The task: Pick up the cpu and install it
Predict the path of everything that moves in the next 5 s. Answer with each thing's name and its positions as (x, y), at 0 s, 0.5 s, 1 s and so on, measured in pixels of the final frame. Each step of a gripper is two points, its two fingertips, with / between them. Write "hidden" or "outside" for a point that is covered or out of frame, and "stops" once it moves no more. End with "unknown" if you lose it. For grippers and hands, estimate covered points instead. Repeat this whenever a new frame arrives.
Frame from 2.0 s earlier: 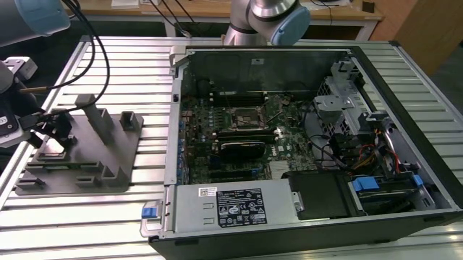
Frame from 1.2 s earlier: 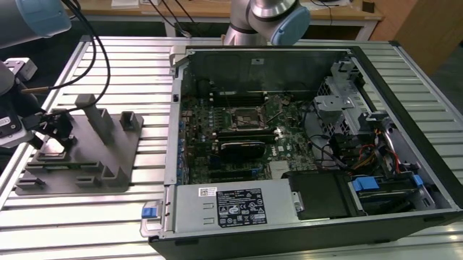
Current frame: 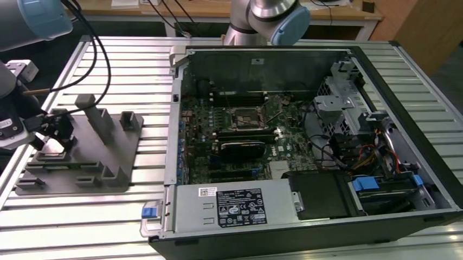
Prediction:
silver square CPU: (54, 149) (54, 149) (54, 149) (54, 149) (54, 149) (54, 149) (53, 147) (49, 143) (45, 139) (42, 135) (38, 131)
gripper: (69, 146)/(44, 147) (69, 146)/(44, 147) (69, 146)/(44, 147) (69, 146)/(44, 147) (67, 147)/(47, 148) (67, 147)/(47, 148) (66, 145)/(46, 146) (63, 142)/(43, 143) (60, 139)/(39, 140) (57, 135)/(36, 136) (54, 131)/(32, 132)

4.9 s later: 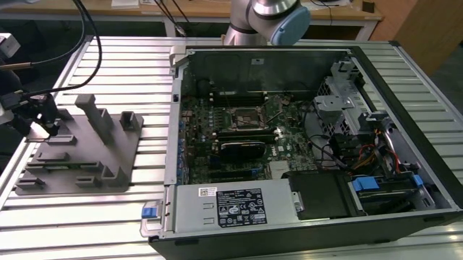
silver square CPU: (39, 132) (35, 129) (32, 125) (27, 120) (20, 113) (13, 106) (8, 101) (4, 96) (1, 91) (0, 87) (0, 86)
gripper: (54, 132)/(33, 133) (51, 128)/(29, 129) (48, 124)/(25, 125) (43, 120)/(20, 120) (39, 115)/(15, 115) (30, 105)/(5, 105) (26, 100)/(1, 101) (23, 96)/outside (19, 92)/outside (15, 87)/outside (13, 85)/outside

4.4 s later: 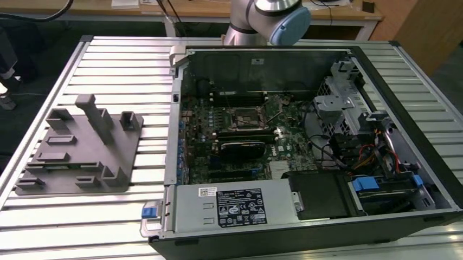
silver square CPU: (0, 87) (0, 86) (1, 85) (1, 84) (3, 84) (6, 84) (9, 84) (13, 84) (16, 84) (19, 84) (23, 84)
gripper: (15, 88)/outside (13, 85)/outside (13, 85)/outside (16, 85)/outside (22, 85)/outside (27, 85)/outside (31, 85)/(4, 86) (35, 85)/(8, 86) (38, 85)/(11, 86) (41, 85)/(14, 85) (45, 84)/(17, 85)

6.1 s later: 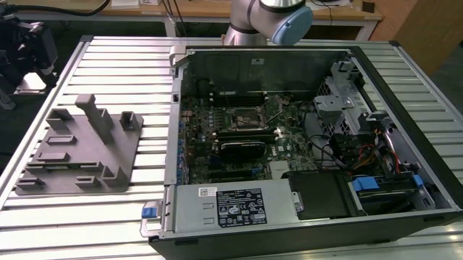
silver square CPU: (31, 83) (34, 83) (37, 83) (39, 83) (41, 83) (43, 82) (46, 82) (48, 82) (51, 82) (54, 82) (57, 82)
gripper: (53, 84)/(26, 85) (55, 84)/(28, 85) (57, 84)/(30, 84) (59, 84)/(33, 84) (62, 83)/(35, 84) (64, 83)/(37, 84) (66, 83)/(39, 84) (69, 83)/(42, 84) (71, 83)/(44, 84) (74, 83)/(47, 84) (76, 83)/(50, 84)

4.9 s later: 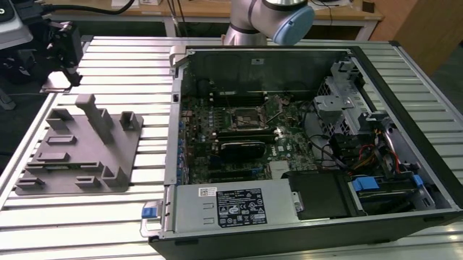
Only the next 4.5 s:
silver square CPU: (56, 82) (60, 82) (64, 82) (68, 82) (72, 81) (76, 81) (79, 81) (82, 80) (85, 80) (88, 80)
gripper: (76, 83)/(49, 84) (79, 83)/(53, 83) (83, 82)/(56, 83) (87, 82)/(60, 83) (90, 82)/(64, 83) (93, 82)/(67, 83) (97, 82)/(70, 83) (100, 82)/(74, 83) (103, 82)/(76, 83) (106, 82)/(79, 83)

